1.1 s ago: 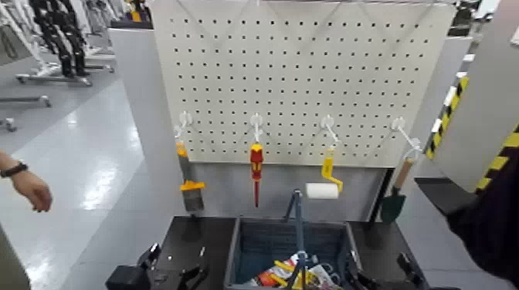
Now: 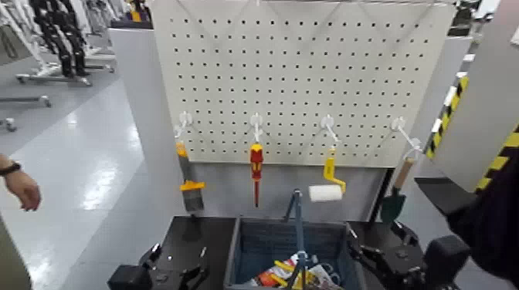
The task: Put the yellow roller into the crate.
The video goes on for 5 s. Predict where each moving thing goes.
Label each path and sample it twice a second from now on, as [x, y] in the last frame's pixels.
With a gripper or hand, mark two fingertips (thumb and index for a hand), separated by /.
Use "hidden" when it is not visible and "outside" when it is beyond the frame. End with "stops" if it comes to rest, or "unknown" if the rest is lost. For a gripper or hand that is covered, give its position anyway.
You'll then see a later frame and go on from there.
human hand: [26, 207]/[36, 209] [24, 207]/[33, 210] [24, 208]/[34, 211] [24, 209]/[34, 211] [24, 209]/[34, 211] [24, 209]/[35, 211] [55, 164]/[63, 166] [42, 76]/[57, 73] outside outside [8, 46]/[15, 49]
robot's right gripper: [350, 238]/[393, 227] [349, 218]/[387, 202] [348, 202]/[381, 185] [342, 193]/[372, 173] [335, 188]/[360, 167] [329, 180]/[349, 161] [325, 172]/[332, 166] [327, 169]/[328, 168] [329, 169]/[330, 168] [334, 172]/[335, 171] [344, 173]/[344, 172]

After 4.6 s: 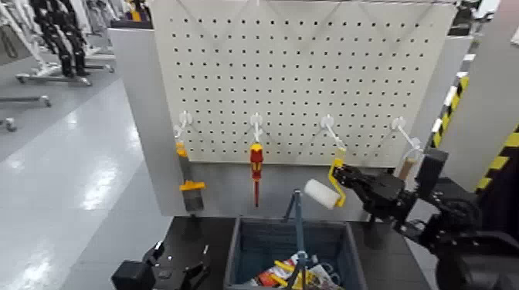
yellow paint roller: [329, 183] [337, 183] [336, 198] [334, 217] [320, 237] [308, 262] [304, 273] stops
human hand: outside [8, 46]/[15, 49] [6, 46]/[11, 48] [2, 46]/[7, 46] [8, 82]/[15, 80] [5, 188]/[11, 190] [5, 265]/[12, 269] [10, 275]/[19, 279] outside outside [0, 274]/[3, 278]
robot's right gripper: [336, 172]/[337, 171] [345, 172]/[346, 172] [354, 177]/[355, 176] [348, 201]/[348, 201] [329, 222]/[330, 222] [317, 235]/[320, 233] [328, 233]/[344, 224] [344, 227]/[378, 215] [348, 236]/[395, 231] [349, 249]/[399, 248] [346, 262]/[398, 261]

